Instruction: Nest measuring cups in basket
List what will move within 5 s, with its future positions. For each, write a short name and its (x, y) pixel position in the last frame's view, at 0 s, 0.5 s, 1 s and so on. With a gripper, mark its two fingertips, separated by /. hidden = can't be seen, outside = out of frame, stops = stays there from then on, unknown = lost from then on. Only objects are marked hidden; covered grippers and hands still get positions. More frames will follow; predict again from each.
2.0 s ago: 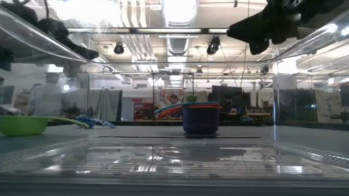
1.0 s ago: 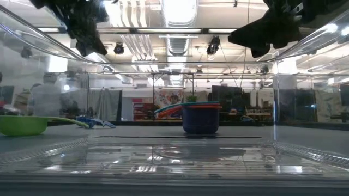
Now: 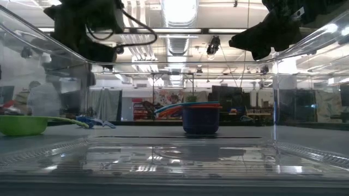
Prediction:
green measuring cup: (32, 125) (33, 123) (31, 124) (29, 124) (51, 119) (116, 92) (137, 106) (144, 116) (148, 122) stops
robot's left gripper: (74, 112)/(67, 109) (73, 123)/(66, 122) (72, 122)/(65, 122) (66, 129)/(60, 130) (89, 119)/(85, 119) (136, 89)/(138, 87) (154, 105)/(157, 103) (156, 116)/(162, 114) (151, 100)/(147, 101) (164, 96)/(156, 100) (162, 108)/(152, 111)
robot's right gripper: (231, 41)/(230, 44) (232, 42)/(230, 44) (232, 44)/(230, 46) (232, 44)/(230, 46) (232, 44)/(230, 46) (232, 43)/(230, 46) (231, 45)/(230, 47) (233, 49)/(231, 51) stops

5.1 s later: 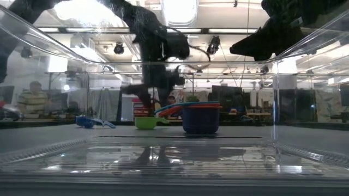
green measuring cup: (148, 122) (146, 123) (147, 123) (150, 123) (151, 123) (151, 123) (152, 122) (153, 121) (149, 121) (141, 121) (133, 122)
robot's left gripper: (162, 113)/(151, 116) (158, 121)/(152, 123) (152, 120)/(152, 120) (152, 121)/(153, 121) (148, 109)/(148, 109) (135, 116)/(130, 116) (136, 122)/(131, 125) (134, 125)/(132, 127) (139, 113)/(138, 113) (145, 90)/(145, 90) (127, 107)/(124, 107)

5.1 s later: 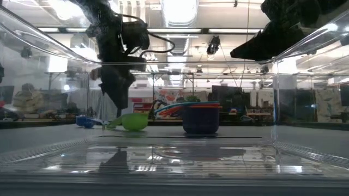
green measuring cup: (131, 122) (131, 122) (131, 118) (141, 102) (150, 86) (166, 77) (188, 79) (191, 87) (193, 100) (194, 107) (194, 107)
robot's left gripper: (125, 109)/(122, 110) (124, 117)/(116, 120) (127, 126)/(118, 130) (126, 125)/(121, 127) (122, 110)/(122, 110) (149, 72)/(149, 72) (167, 85)/(167, 85) (169, 87)/(169, 87) (170, 85)/(172, 89) (173, 77)/(174, 81) (138, 80)/(142, 82)
robot's right gripper: (233, 53)/(231, 55) (233, 53)/(231, 55) (233, 54)/(232, 56) (233, 57)/(232, 58) (232, 58)/(231, 59) (231, 58)/(231, 59) (237, 51)/(236, 53) (239, 52)/(239, 53) (240, 52)/(239, 54) (240, 53)/(239, 54) (241, 56)/(241, 57)

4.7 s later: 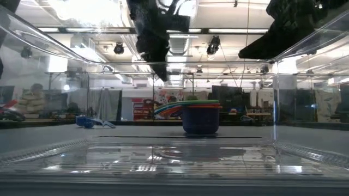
robot's left gripper: (164, 77)/(164, 80) (117, 85)/(123, 87) (98, 99)/(104, 101) (88, 110)/(93, 112) (88, 117)/(92, 118) (80, 124)/(82, 125) (99, 117)/(99, 117) (116, 105)/(116, 105) (103, 108)/(107, 109) (112, 110)/(118, 110) (120, 126)/(124, 126)

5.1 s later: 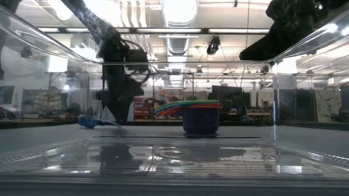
small blue measuring cup: (94, 122) (94, 122) (94, 122) (94, 122) (93, 122) (135, 83) (171, 53) (183, 56) (193, 57) (196, 54) (198, 47)
robot's left gripper: (120, 123)/(124, 123) (110, 107)/(113, 109) (85, 113)/(86, 116) (90, 118)/(92, 121) (89, 122)/(89, 122) (123, 92)/(123, 92) (168, 51)/(168, 51) (175, 65)/(175, 65) (180, 58)/(180, 58) (180, 56)/(180, 56) (179, 52)/(178, 53)
robot's right gripper: (241, 55)/(241, 57) (242, 56)/(241, 58) (242, 56)/(241, 58) (242, 56)/(241, 58) (242, 56)/(241, 58) (242, 57)/(241, 59) (241, 54)/(240, 56) (236, 35)/(235, 43) (220, 42)/(221, 54) (205, 45)/(206, 54) (204, 47)/(204, 47)

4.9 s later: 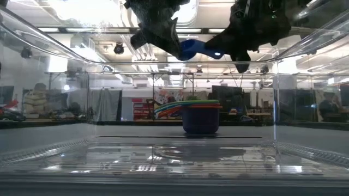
small blue measuring cup: (197, 50) (201, 34) (214, 19) (215, 18) (212, 22) (197, 23) (178, 42) (174, 68) (182, 65) (187, 67) (191, 71)
robot's left gripper: (181, 55)/(180, 56) (165, 27)/(167, 29) (187, 2)/outside (215, 23)/(221, 4) (221, 25)/(221, 24) (196, 39)/(196, 39) (166, 40)/(166, 40) (168, 72)/(168, 72) (176, 63)/(176, 63) (175, 66)/(175, 66) (170, 75)/(169, 69)
robot's right gripper: (205, 48)/(205, 48) (205, 44)/(205, 44) (232, 21)/(232, 21) (216, 32)/(216, 32) (217, 34)/(217, 34) (222, 41)/(221, 46) (231, 31)/(229, 39) (230, 37)/(228, 44) (218, 54)/(214, 50) (197, 79)/(195, 70) (196, 81)/(196, 81)

